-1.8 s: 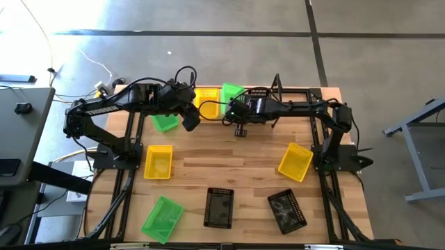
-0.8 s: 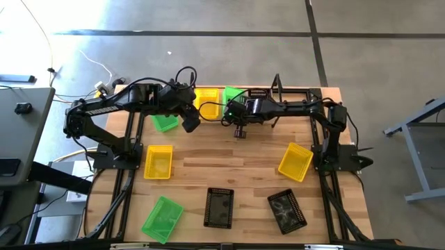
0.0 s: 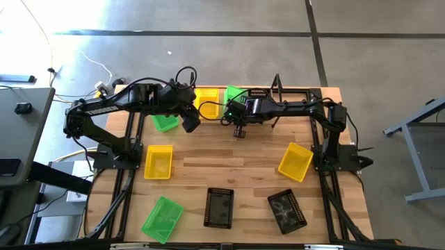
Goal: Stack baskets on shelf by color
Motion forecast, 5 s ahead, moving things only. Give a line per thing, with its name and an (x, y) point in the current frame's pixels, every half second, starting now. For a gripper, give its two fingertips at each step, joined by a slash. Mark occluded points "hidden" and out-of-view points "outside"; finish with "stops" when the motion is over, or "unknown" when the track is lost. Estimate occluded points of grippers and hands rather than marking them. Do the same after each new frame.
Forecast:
robot's left gripper: (193, 103)/(198, 111) (193, 103)/(198, 111) (194, 107)/(199, 114) (194, 127)/(197, 135) (192, 149)/(193, 158) (190, 161)/(195, 169) (191, 175)/(198, 181) (194, 188)/(201, 193) (200, 195)/(207, 199) (204, 198)/(210, 202) (210, 197)/(211, 197)
robot's right gripper: (236, 118)/(236, 117) (235, 118)/(236, 115) (238, 117)/(239, 114) (242, 121)/(243, 118) (242, 135)/(244, 132) (240, 170)/(241, 166) (244, 195)/(244, 191) (246, 201)/(247, 197) (247, 201)/(247, 197) (247, 202)/(247, 197) (251, 208)/(250, 204)

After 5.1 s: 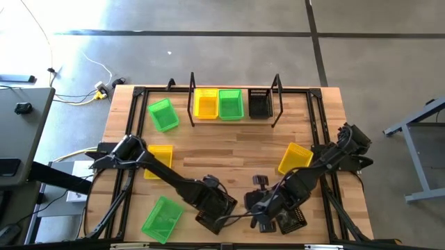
black plastic basket: (216, 211) (227, 196) (236, 181) (245, 167) (249, 163) (250, 161) (252, 161) (254, 152) (256, 137) (259, 115) (261, 89)
robot's left gripper: (211, 196)/(212, 197) (222, 181)/(223, 181) (231, 163)/(231, 163) (237, 157)/(237, 157) (241, 154)/(241, 154) (241, 153)/(241, 153) (240, 155)/(242, 157) (239, 143)/(243, 147) (234, 114)/(237, 118) (223, 103)/(226, 108) (220, 98)/(223, 103)
robot's right gripper: (252, 210)/(251, 206) (248, 217)/(246, 213) (244, 202)/(243, 198) (246, 192)/(245, 186) (250, 187)/(250, 179) (253, 181)/(253, 180) (253, 180)/(253, 180) (259, 177)/(259, 177) (257, 160)/(257, 160) (257, 132)/(257, 132) (261, 106)/(261, 106)

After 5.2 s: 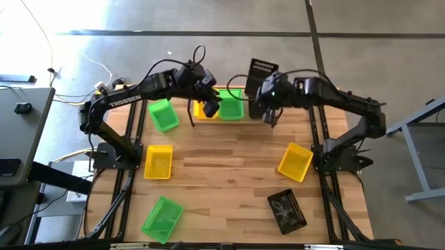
black plastic basket: (261, 79) (254, 87) (255, 98) (261, 101) stops
robot's left gripper: (219, 95)/(222, 100) (216, 89)/(219, 94) (216, 89)/(219, 93) (216, 89)/(219, 93) (216, 89)/(219, 93) (216, 89)/(219, 93) (216, 89)/(219, 93) (216, 89)/(219, 93) (208, 89)/(212, 93) (190, 106)/(193, 111) (179, 131)/(180, 137)
robot's right gripper: (262, 99)/(262, 99) (259, 104)/(259, 104) (262, 111)/(262, 111) (265, 114)/(265, 114) (265, 112)/(265, 112) (265, 110)/(265, 109) (262, 113)/(262, 109) (261, 119)/(262, 115) (259, 115)/(260, 111) (255, 118)/(256, 114) (251, 122)/(253, 119)

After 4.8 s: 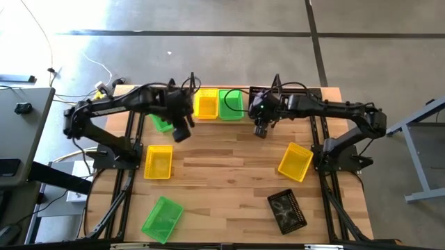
yellow plastic basket: (159, 162) (159, 162) (159, 162) (159, 162) (159, 161) (159, 163) (172, 160) (189, 126) (205, 94) (208, 89) (205, 96)
robot's left gripper: (184, 120)/(187, 126) (170, 146)/(171, 153) (162, 163)/(162, 169) (160, 171)/(160, 177) (161, 174)/(160, 180) (160, 179)/(160, 179) (174, 179)/(174, 179) (192, 150)/(192, 150) (206, 107)/(206, 107) (207, 107)/(207, 107) (204, 111)/(204, 111)
robot's right gripper: (252, 121)/(254, 117) (250, 126)/(252, 122) (249, 129)/(251, 126) (249, 130)/(251, 126) (250, 130)/(252, 126) (251, 131)/(252, 127) (250, 130)/(252, 127) (251, 128)/(253, 125) (252, 124)/(254, 121) stops

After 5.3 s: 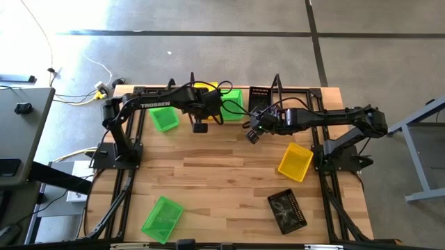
robot's left gripper: (204, 113)/(204, 113) (204, 115)/(204, 115) (205, 114)/(205, 116) (207, 108)/(207, 115) (202, 97)/(204, 104) (179, 88)/(184, 94) (165, 98)/(171, 101) (159, 114)/(165, 115) (152, 121)/(158, 122) (152, 126)/(159, 125) (154, 124)/(156, 124)
robot's right gripper: (252, 123)/(255, 120) (252, 123)/(255, 120) (252, 123)/(255, 120) (252, 123)/(255, 120) (252, 121)/(255, 118) (250, 115)/(252, 112) (252, 112)/(254, 108) (249, 111)/(251, 107) stops

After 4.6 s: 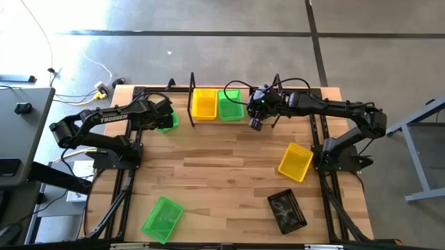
green plastic basket: (163, 115) (165, 116) (165, 107) (164, 98) (170, 93) (181, 90) (197, 110) (208, 128) (210, 136) stops
robot's left gripper: (152, 127)/(158, 126) (155, 123)/(155, 123) (155, 121)/(156, 121) (155, 110)/(155, 110) (153, 89)/(153, 89) (169, 96)/(169, 96) (187, 115)/(187, 115) (197, 133)/(197, 133) (199, 143)/(199, 143) stops
robot's right gripper: (248, 111)/(250, 107) (248, 111)/(250, 107) (246, 117)/(247, 112) (243, 127)/(244, 123) (241, 137)/(242, 133) (237, 146)/(238, 141) (237, 152)/(238, 147) (234, 162)/(233, 157) (226, 162)/(225, 156) (220, 157)/(220, 152) (216, 161)/(216, 156)

